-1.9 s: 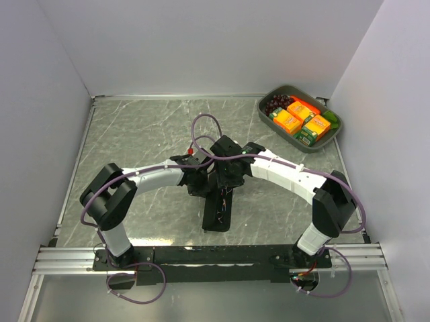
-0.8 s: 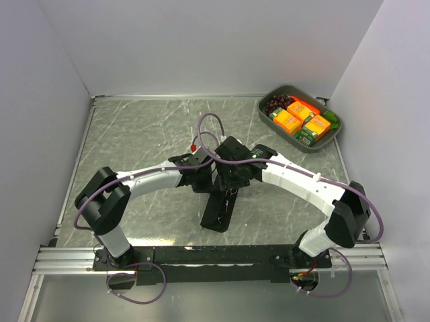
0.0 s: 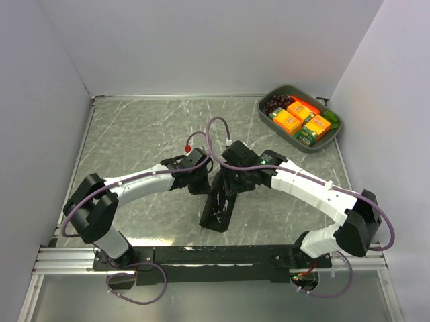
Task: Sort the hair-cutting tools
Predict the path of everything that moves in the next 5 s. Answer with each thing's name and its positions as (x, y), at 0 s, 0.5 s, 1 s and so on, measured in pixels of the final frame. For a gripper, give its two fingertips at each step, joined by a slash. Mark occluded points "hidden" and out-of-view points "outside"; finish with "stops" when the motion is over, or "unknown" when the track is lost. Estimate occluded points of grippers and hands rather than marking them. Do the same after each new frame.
black zippered tool case: (220, 201) (220, 201) (221, 203) (221, 203) (224, 202) (229, 201) (234, 201) stops
robot's left gripper: (209, 191)/(209, 191) (217, 192)/(217, 192) (220, 196)/(220, 196) (220, 197)/(220, 197) (195, 189)/(210, 185) (212, 198)/(224, 194) (225, 200)/(231, 198) (228, 201)/(232, 199) (228, 201)/(232, 199) (228, 201)/(232, 199) (227, 200)/(235, 198)
robot's right gripper: (227, 192)/(238, 190) (222, 190)/(233, 188) (226, 200)/(236, 199) (226, 203)/(236, 202) (228, 204)/(238, 203) (237, 202)/(247, 202) (240, 202)/(250, 203) (249, 202)/(260, 202) stops

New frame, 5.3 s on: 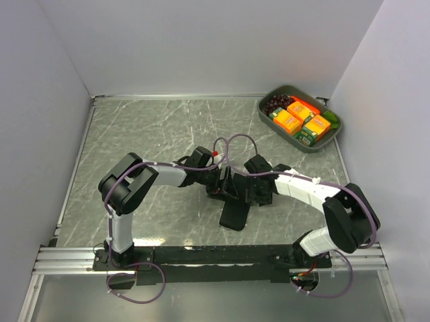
black zippered tool case: (237, 202) (241, 203) (245, 205) (245, 205) (245, 205) (245, 205) (246, 205) (249, 206) stops
robot's left gripper: (227, 200)/(238, 198) (235, 202)/(242, 200) (237, 203)/(240, 202) (237, 203)/(240, 202) (235, 202)/(241, 202) (235, 202)/(245, 201) (239, 204)/(244, 203) (240, 204)/(242, 204) (240, 204)/(242, 204) (238, 203)/(248, 202) (238, 204)/(249, 202)
robot's right gripper: (249, 204)/(260, 204) (257, 211)/(268, 212) (261, 202)/(272, 204) (257, 200)/(268, 201) (257, 204)/(268, 206) (261, 208)/(272, 211) (266, 210)/(277, 214) (267, 197)/(278, 201) (261, 199)/(273, 202) (263, 203)/(274, 206) (263, 203)/(274, 207)

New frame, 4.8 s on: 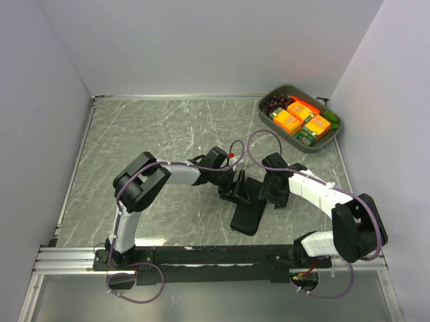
black zippered tool case: (250, 206) (250, 206) (249, 205) (232, 178) (213, 159) (200, 164) (199, 172) (203, 173) (203, 175) (198, 180) (190, 182)
robot's left gripper: (238, 203)/(249, 202) (241, 204)/(251, 202) (244, 205)/(247, 204) (241, 196)/(242, 196) (207, 157)/(208, 157) (196, 161)/(197, 160) (198, 168)/(200, 168) (204, 171)/(210, 171) (203, 170)/(209, 170) (194, 176)/(205, 176) (192, 176)/(192, 176)
robot's right gripper: (263, 203)/(274, 207) (263, 203)/(274, 207) (262, 203)/(274, 207) (263, 197)/(276, 201) (238, 202)/(250, 200) (231, 185)/(245, 184) (234, 190)/(248, 189) (236, 190)/(251, 190) (235, 192)/(250, 191) stops

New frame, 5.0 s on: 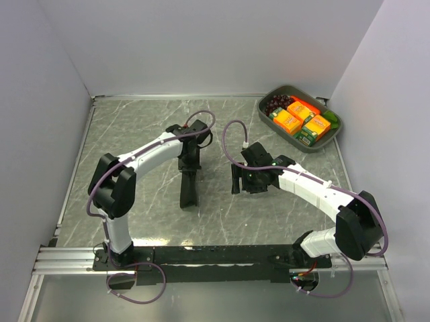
black zippered tool case: (189, 182) (202, 178) (217, 188) (219, 197) (218, 186) (221, 184) (222, 181) (225, 178) (223, 176) (221, 174) (218, 171)
robot's left gripper: (192, 176)/(192, 176) (201, 174)/(201, 174) (214, 185)/(214, 185) (215, 196)/(215, 196) (214, 182)/(214, 182) (215, 182)/(215, 182) (218, 179)/(218, 179) (222, 172)/(224, 171) (213, 168)/(216, 167) (214, 177)/(212, 172) (221, 185)/(219, 179)
robot's right gripper: (233, 192)/(250, 191) (232, 191)/(248, 190) (234, 188)/(252, 188) (228, 191)/(243, 194) (231, 183)/(245, 184) (228, 175)/(238, 174) (221, 172)/(227, 171) (223, 172)/(225, 172) (224, 169)/(226, 168) (223, 165)/(223, 166) (215, 163)/(215, 163)

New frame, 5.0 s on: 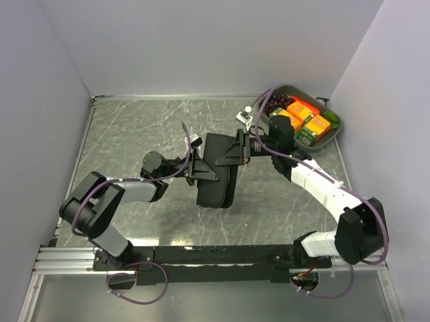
black zippered tool case: (218, 171) (215, 170) (220, 146) (213, 133) (206, 128) (201, 130) (198, 129) (197, 129) stops
robot's left gripper: (221, 185)/(219, 179) (222, 182)/(220, 179) (231, 154)/(233, 153) (216, 147)/(221, 144) (207, 142)/(213, 140) (202, 145)/(207, 142) (199, 144)/(205, 142) (198, 144)/(204, 142) (195, 147)/(201, 145) (200, 139)/(205, 137) (205, 141)/(209, 138)
robot's right gripper: (215, 163)/(215, 163) (212, 161)/(212, 161) (223, 153)/(232, 148) (230, 169)/(243, 164) (210, 171)/(225, 166) (202, 170)/(215, 165) (201, 168)/(208, 165) (199, 166)/(202, 166) (197, 169)/(197, 169) (206, 171)/(206, 171) (217, 180)/(218, 180)

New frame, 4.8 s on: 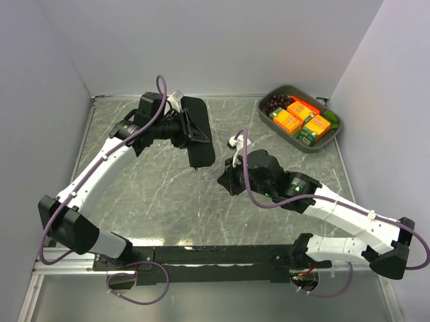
black zippered tool case: (198, 132) (189, 126) (178, 123) (174, 120) (174, 122) (179, 126) (193, 128) (192, 126) (183, 125) (180, 123) (195, 131)
robot's left gripper: (204, 142)/(208, 140) (196, 133)/(201, 130) (183, 143)/(188, 140) (178, 139)/(184, 136) (179, 139)/(185, 136) (185, 139)/(190, 137) (203, 142)/(207, 140) (198, 132)/(202, 130) (188, 135)/(193, 132) (187, 133)/(193, 130) (202, 142)/(205, 140)
robot's right gripper: (218, 180)/(218, 180) (202, 174)/(211, 168) (188, 164)/(198, 159) (176, 166)/(186, 161) (182, 162)/(182, 162) (189, 169)/(189, 169) (209, 176)/(209, 176) (201, 176)/(210, 170) (186, 164)/(196, 159) (188, 162)/(188, 162) (205, 174)/(205, 174)

